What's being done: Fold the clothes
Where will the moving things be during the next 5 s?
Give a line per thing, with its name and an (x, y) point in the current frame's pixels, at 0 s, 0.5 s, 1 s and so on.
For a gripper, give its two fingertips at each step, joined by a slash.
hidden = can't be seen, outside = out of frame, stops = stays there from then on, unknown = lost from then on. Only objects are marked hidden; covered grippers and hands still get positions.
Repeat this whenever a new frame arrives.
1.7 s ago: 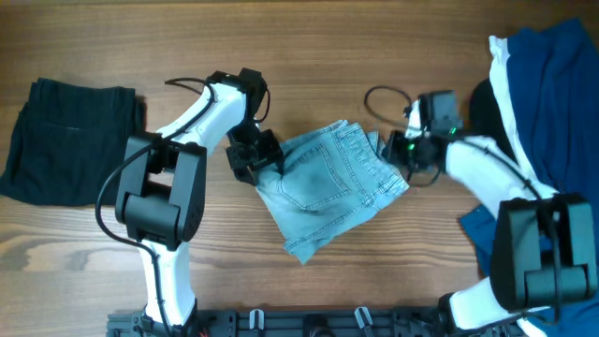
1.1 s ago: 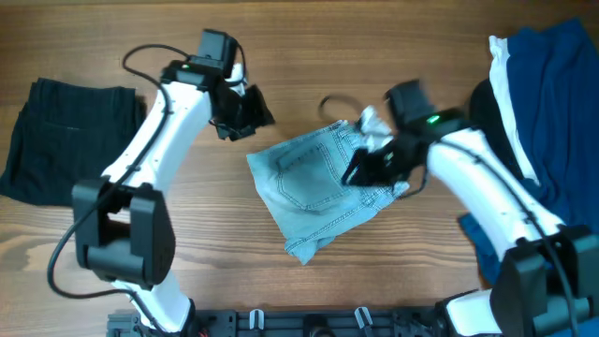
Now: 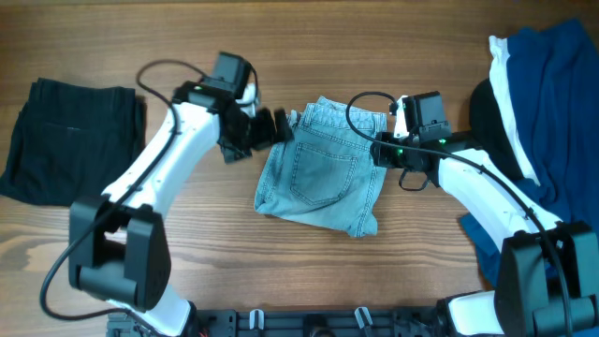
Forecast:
light blue denim shorts: (324, 168) (333, 169) (315, 155) (200, 122) (104, 99) (99, 109) (95, 120) (85, 125) (67, 121) (50, 117) (42, 118)
folded black garment: (74, 143) (74, 143) (74, 143) (74, 143) (74, 143) (74, 143) (74, 143) (69, 143) (57, 142) (44, 142) (39, 141)
robot's left gripper: (254, 152)/(293, 137) (275, 152)/(311, 143) (317, 156)/(318, 156) (148, 102)/(149, 101) (93, 84)/(95, 84) (10, 110)/(62, 93) (100, 103)/(107, 100) (120, 162)/(125, 156) (98, 161)/(111, 143) (61, 149)/(79, 125) (82, 109)/(114, 81)
robot's right gripper: (372, 149)/(390, 151) (371, 153)/(392, 154) (372, 157)/(393, 158) (391, 146)/(417, 149) (392, 149)/(417, 152) (392, 151)/(417, 154) (392, 154)/(417, 157) (392, 156)/(418, 159) (392, 157)/(418, 160) (392, 157)/(418, 160) (384, 142)/(422, 147)

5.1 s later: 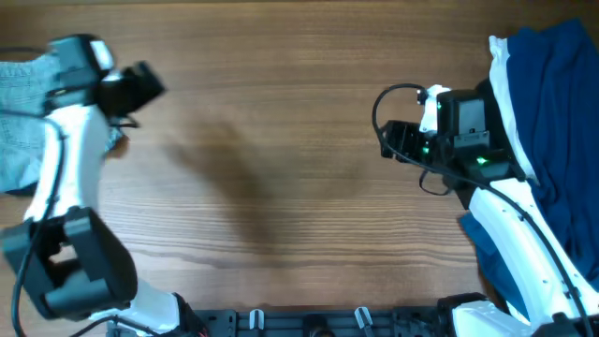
robot's left gripper: (122, 106)/(158, 82) (187, 192)/(232, 179) (186, 166)/(238, 163) (167, 185)/(221, 185) (167, 186)/(221, 185) (167, 186)/(221, 185) (167, 186)/(221, 186) (167, 186)/(221, 186) (165, 187)/(219, 186) (145, 203)/(194, 191) (144, 181)/(187, 171)
robot's right gripper: (381, 132)/(421, 136) (375, 153)/(417, 157) (434, 173)/(485, 178) (442, 176)/(491, 186) (440, 182)/(489, 192) (432, 177)/(484, 173) (412, 177)/(463, 168) stops

